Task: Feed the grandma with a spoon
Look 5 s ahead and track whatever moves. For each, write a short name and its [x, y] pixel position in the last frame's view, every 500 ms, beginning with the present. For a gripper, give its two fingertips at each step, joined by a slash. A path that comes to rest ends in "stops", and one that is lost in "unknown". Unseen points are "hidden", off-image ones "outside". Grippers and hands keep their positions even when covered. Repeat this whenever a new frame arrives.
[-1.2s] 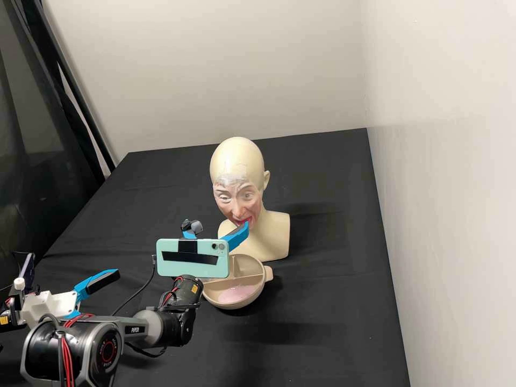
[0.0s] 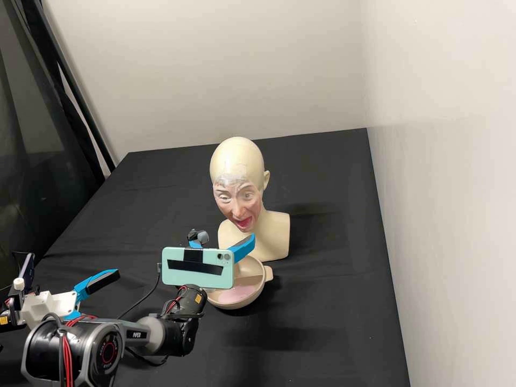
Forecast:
small grey spoon with black tape: [200, 237] [200, 234] [201, 234] [205, 235] [209, 235] [213, 239] [219, 257] [225, 274] [229, 281] stops
right gripper: [196, 231]/[254, 234] [196, 228]/[255, 232] [198, 227]/[249, 231] [202, 227]/[243, 230] [208, 227]/[238, 229] [214, 230]/[234, 232] [219, 249]/[236, 250] [225, 268]/[238, 268] [229, 275]/[242, 276] [232, 279]/[244, 279] [231, 275]/[244, 275]

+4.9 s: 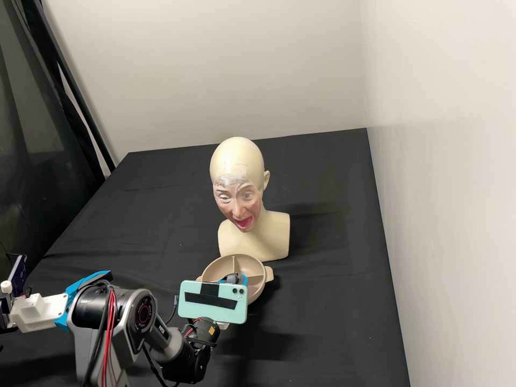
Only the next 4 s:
small grey spoon with black tape: [232, 280] [232, 278] [218, 272] [213, 255] [220, 235] [227, 228] [233, 226] [233, 222] [230, 219]
right gripper: [231, 275]/[244, 275] [231, 273]/[244, 274] [217, 266]/[229, 265] [213, 248]/[225, 247] [220, 227]/[232, 227] [228, 220]/[240, 220] [234, 218]/[247, 218] [234, 214]/[247, 215] [231, 211]/[243, 212]

